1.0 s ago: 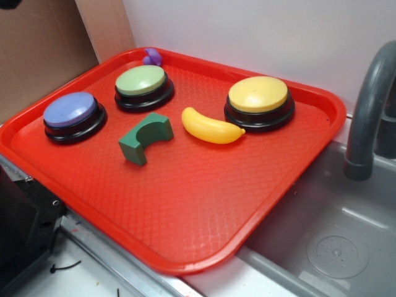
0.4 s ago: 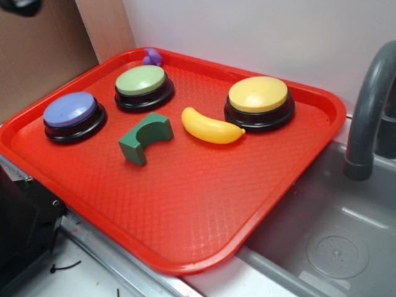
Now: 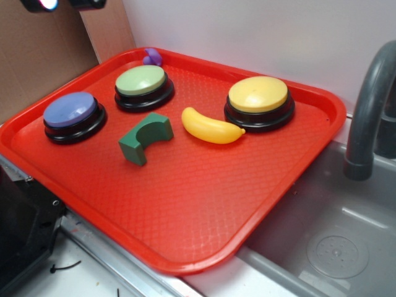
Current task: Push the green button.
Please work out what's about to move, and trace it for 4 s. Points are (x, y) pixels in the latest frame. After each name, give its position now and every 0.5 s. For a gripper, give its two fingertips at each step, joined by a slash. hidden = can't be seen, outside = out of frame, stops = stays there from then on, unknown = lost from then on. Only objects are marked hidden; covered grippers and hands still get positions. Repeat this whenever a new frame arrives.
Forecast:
robot's right gripper: (56, 10)/(95, 8) (108, 43)/(143, 43) (125, 69)/(158, 73) (130, 76)/(162, 81) (110, 59)/(142, 63) (102, 44)/(135, 47) (96, 36)/(130, 39) (91, 24)/(126, 28) (84, 16)/(121, 20)

